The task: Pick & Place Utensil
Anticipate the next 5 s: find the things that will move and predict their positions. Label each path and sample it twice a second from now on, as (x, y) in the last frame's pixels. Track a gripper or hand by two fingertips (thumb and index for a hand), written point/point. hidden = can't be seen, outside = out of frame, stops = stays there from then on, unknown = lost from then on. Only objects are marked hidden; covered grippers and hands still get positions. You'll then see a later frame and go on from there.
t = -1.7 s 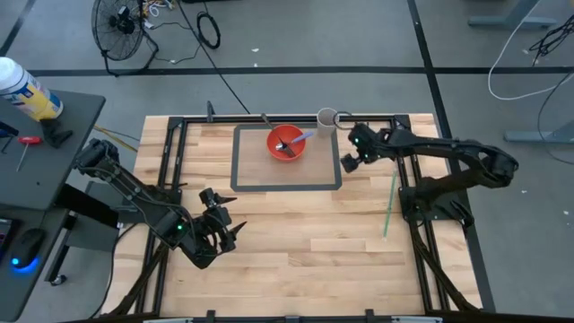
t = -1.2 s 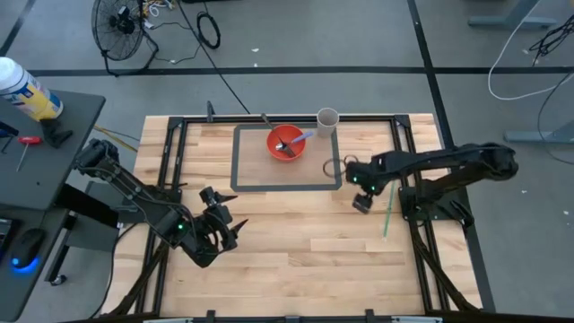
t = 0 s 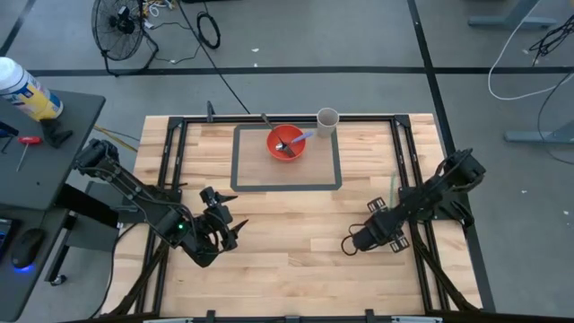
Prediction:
green straw: (390, 205) (391, 203) (377, 210) hidden hidden hidden hidden hidden hidden (336, 105) (331, 118)
robot's right gripper: (392, 229)/(387, 219) (384, 226)/(382, 223) (360, 227)/(359, 225) (345, 230)/(345, 229) (344, 229)/(342, 226) (334, 228)/(334, 227) (318, 197)/(318, 197) (307, 116)/(307, 116) (329, 83)/(329, 83) (338, 93)/(338, 93) (335, 98)/(340, 96)

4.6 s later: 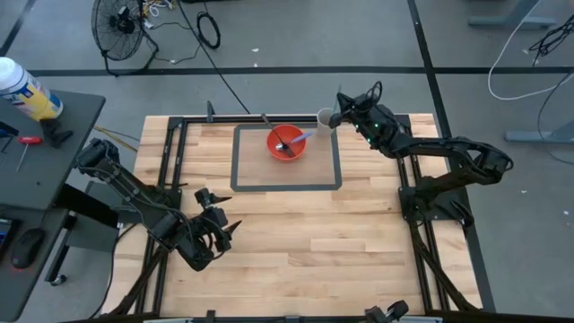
green straw: (336, 105) (330, 121) (327, 125) stops
robot's left gripper: (232, 198)/(242, 220) (232, 197)/(242, 219) (232, 194)/(243, 216) (235, 196)/(246, 218) (260, 208)/(263, 231) (246, 194)/(247, 200) (233, 172)/(233, 173) (222, 174)/(222, 174) (217, 174)/(217, 174) (222, 179)/(222, 179) (222, 178)/(222, 179)
robot's right gripper: (338, 94)/(338, 94) (333, 99)/(339, 96) (343, 92)/(349, 88) (328, 148)/(329, 143) (353, 176)/(353, 175) (359, 180)/(358, 180) (361, 193)/(361, 192) (359, 188)/(359, 188) stops

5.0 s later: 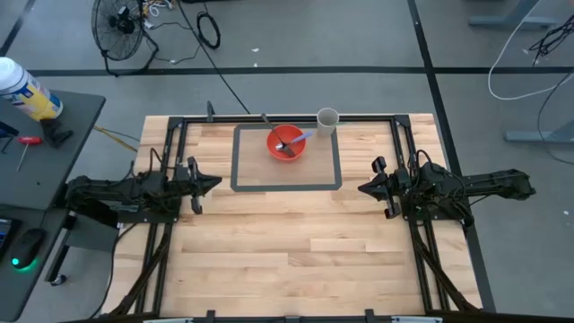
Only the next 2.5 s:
human hand: outside outside (1, 268)/(17, 258) (1, 257)/(15, 248) (2, 252)/(19, 241) (2, 252)/(20, 240)

